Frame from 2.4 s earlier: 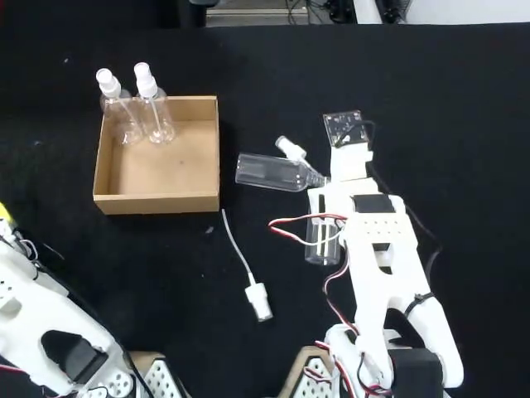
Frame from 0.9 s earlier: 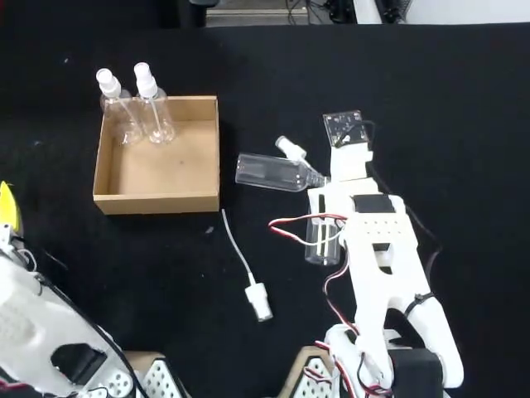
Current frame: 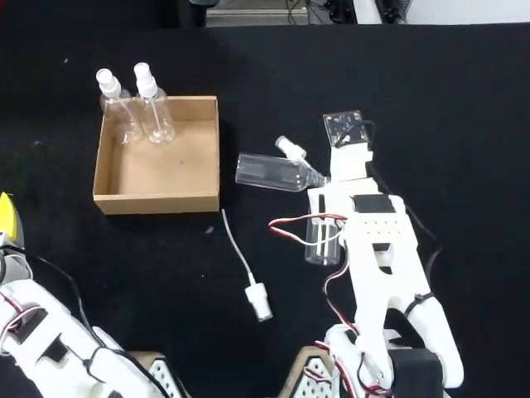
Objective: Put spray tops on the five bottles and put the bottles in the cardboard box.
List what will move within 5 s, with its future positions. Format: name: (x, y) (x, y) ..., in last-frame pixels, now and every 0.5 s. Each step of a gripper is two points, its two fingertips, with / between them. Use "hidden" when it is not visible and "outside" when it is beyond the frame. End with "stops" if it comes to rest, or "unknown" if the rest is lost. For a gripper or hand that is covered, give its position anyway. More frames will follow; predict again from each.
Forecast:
left gripper: (0, 208)/(4, 192) (0, 217)/(17, 205) (0, 226)/(31, 218) (8, 231)/(46, 222) (6, 222)/(34, 211) (2, 209)/(16, 196) outside (0, 204)/(1, 188) (0, 200)/(0, 185) (0, 195)/(0, 180) outside

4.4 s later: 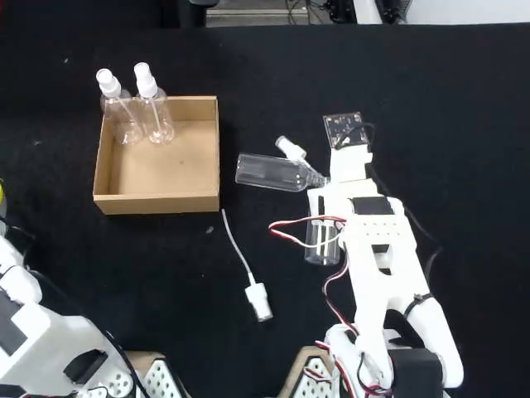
clear bottle with white spray top: hidden hidden hidden hidden (143, 117) (162, 116) (180, 115) (189, 117) (185, 122) stops
left gripper: (0, 195)/(0, 180) outside outside (57, 149)/(78, 141) (129, 105)/(176, 103) (148, 103)/(192, 102) (167, 100)/(208, 101) (176, 100)/(214, 101) (171, 103)/(208, 103) (171, 104)/(209, 104) (174, 104)/(219, 109)

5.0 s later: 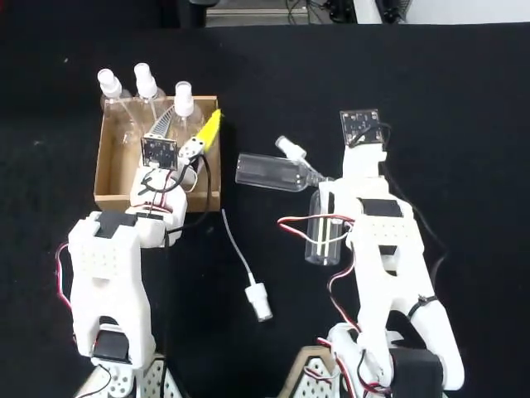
left gripper: (174, 104)/(219, 109) (177, 103)/(227, 112) (170, 114)/(221, 123) (160, 124)/(195, 129) (153, 141)/(161, 142) (146, 155)/(152, 154) (157, 159)/(163, 159) (172, 162)/(178, 162) (187, 164)/(193, 164) (192, 159)/(199, 160) (193, 154)/(200, 154)

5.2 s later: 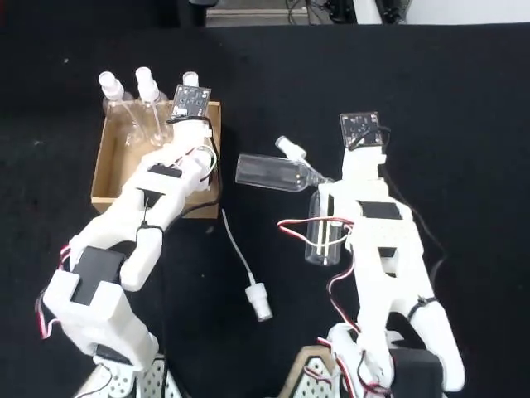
clear open bottle: (325, 223) (325, 223) (325, 223) (325, 223) (325, 223) (325, 224) (325, 225) (324, 228) (319, 232) stops
left gripper: (194, 153)/(200, 153) (193, 151)/(199, 152) (186, 154)/(193, 154) (135, 164)/(142, 163) (87, 178)/(94, 175) (98, 178)/(104, 175) (127, 164)/(133, 163) (119, 197)/(126, 197) (127, 198)/(134, 196) (128, 197)/(136, 195) (122, 195)/(129, 194)
right gripper: (346, 203)/(354, 203) (346, 203)/(354, 203) (346, 203)/(354, 203) (346, 204)/(354, 204) (346, 205)/(354, 205) (346, 205)/(354, 205) (346, 206)/(354, 206) (345, 207)/(354, 207) (333, 198)/(343, 197) (303, 195)/(322, 182) (289, 194)/(312, 171)

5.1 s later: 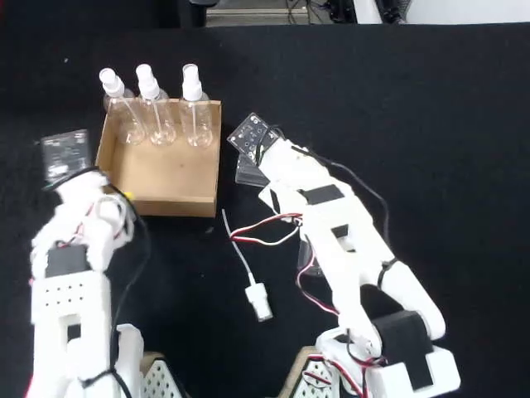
clear open bottle: (279, 173) (275, 178) (268, 188) (264, 211) (224, 257) (206, 281) (208, 291) (212, 293) (208, 297) (205, 300) (157, 266)
white spray top with tube: (250, 276) (250, 276) (250, 276) (250, 276) (250, 276) (250, 276) (251, 275) (254, 273) (256, 271) (258, 268) (261, 268)
left gripper: (120, 195)/(128, 193) (68, 176)/(76, 173) (68, 193)/(75, 189) (70, 197)/(78, 194) (66, 214)/(77, 211) (69, 225)/(89, 223) (119, 242)/(131, 256) (187, 267)/(177, 303) (191, 276)/(185, 313) (195, 286)/(192, 323) (134, 268)/(144, 298)
right gripper: (287, 194)/(311, 169) (282, 200)/(300, 175) (276, 218)/(297, 196) (270, 241)/(291, 221) (244, 280)/(252, 256) (245, 283)/(255, 256) (308, 257)/(330, 235) (376, 246)/(400, 231) (380, 246)/(403, 231) (384, 247)/(407, 231) (333, 242)/(357, 227)

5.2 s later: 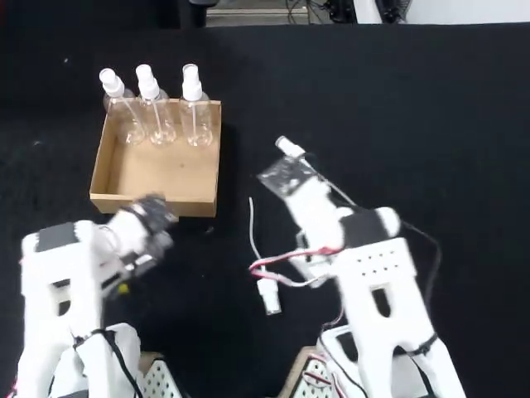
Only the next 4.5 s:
clear open bottle: (137, 252) (106, 238) (97, 218) (94, 215) (95, 218) stops
clear open bottle: (318, 233) (318, 233) (332, 232) (331, 235) (326, 237) stops
white spray top with tube: (263, 268) (263, 268) (259, 270) (254, 271) (266, 247) (366, 214) (423, 210) (419, 222) (419, 227) (419, 229)
left gripper: (109, 261)/(124, 289) (90, 257)/(121, 272) (85, 235)/(119, 236) (84, 231)/(119, 224) (86, 236)/(121, 226) stops
right gripper: (313, 240)/(337, 225) (270, 276)/(291, 257) (265, 287)/(285, 270) (267, 291)/(281, 277) (288, 266)/(297, 253) (371, 235)/(383, 233) (420, 228)/(436, 229) (423, 232)/(443, 227) (426, 239)/(433, 219) (422, 243)/(418, 225)

